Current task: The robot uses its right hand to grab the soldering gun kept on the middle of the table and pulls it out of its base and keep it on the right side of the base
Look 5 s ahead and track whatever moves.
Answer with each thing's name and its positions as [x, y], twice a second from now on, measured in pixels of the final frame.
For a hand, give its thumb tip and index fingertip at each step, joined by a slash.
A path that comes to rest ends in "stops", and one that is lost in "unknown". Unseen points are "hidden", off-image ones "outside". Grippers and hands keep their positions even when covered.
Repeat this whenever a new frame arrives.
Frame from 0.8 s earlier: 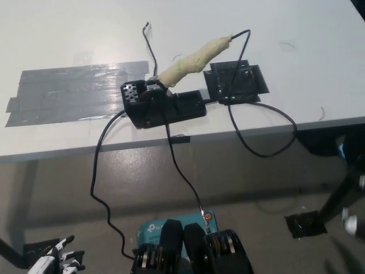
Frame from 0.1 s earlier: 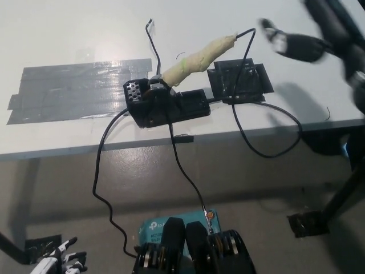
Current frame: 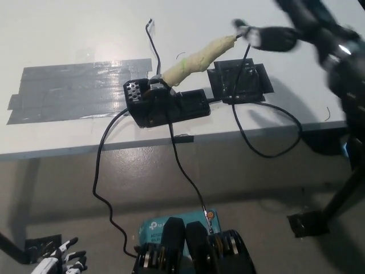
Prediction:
soldering iron with yellow taped handle: [193, 62] [193, 62] [193, 63] [194, 65] [197, 68] [196, 68] [199, 59] [225, 36] [281, 15] [282, 68] [273, 84]
left robot hand: [78, 239]/[86, 253] [83, 242]/[94, 259] [94, 243]/[99, 258] [104, 241]/[109, 257] [117, 238]/[121, 254] [119, 236]/[122, 251] [117, 234]/[121, 250] [115, 236]/[120, 253] [113, 240]/[119, 258] [113, 240]/[118, 257] [118, 239]/[123, 257]
right robot hand: [236, 22]/[262, 0] [184, 38]/[163, 0] [206, 63]/[187, 37] [211, 68]/[194, 44] [216, 72]/[197, 38] [217, 72]/[201, 45] [222, 60]/[208, 42] [252, 35]/[238, 18] [311, 21]/[299, 2] [312, 68]/[304, 50] [305, 90]/[298, 71]

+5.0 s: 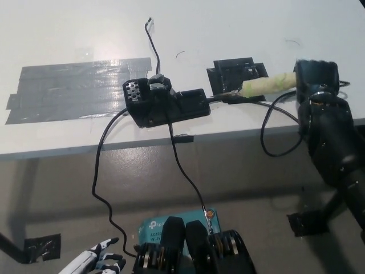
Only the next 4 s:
soldering iron with yellow taped handle: [273, 84] [267, 91] [263, 96] [265, 98] [259, 98] stops
left robot hand: [118, 239]/[123, 257] [116, 244]/[120, 261] [115, 248]/[118, 264] [114, 250]/[117, 267] [109, 251]/[114, 269] [100, 254]/[104, 270] [96, 254]/[101, 270] [97, 253]/[102, 269] [99, 252]/[103, 270]
right robot hand: [305, 90]/[298, 71] [305, 94]/[296, 62] [310, 96]/[301, 51] [328, 87]/[323, 42] outside [353, 247]/[355, 218] [350, 242]/[350, 212] [351, 243]/[348, 214] [350, 249]/[344, 217]

